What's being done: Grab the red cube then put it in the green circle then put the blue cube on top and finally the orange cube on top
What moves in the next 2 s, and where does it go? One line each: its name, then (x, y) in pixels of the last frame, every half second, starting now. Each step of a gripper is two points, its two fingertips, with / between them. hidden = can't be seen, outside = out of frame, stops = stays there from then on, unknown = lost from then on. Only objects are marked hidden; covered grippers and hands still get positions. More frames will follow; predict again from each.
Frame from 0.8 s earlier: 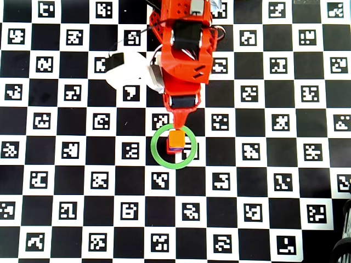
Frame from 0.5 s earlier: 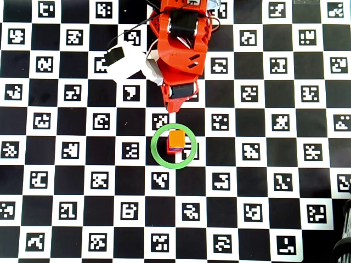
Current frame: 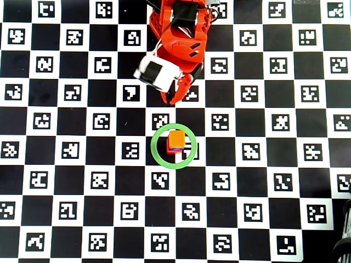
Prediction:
red robot gripper: (171, 104)/(167, 103) (178, 94)/(174, 93) stops

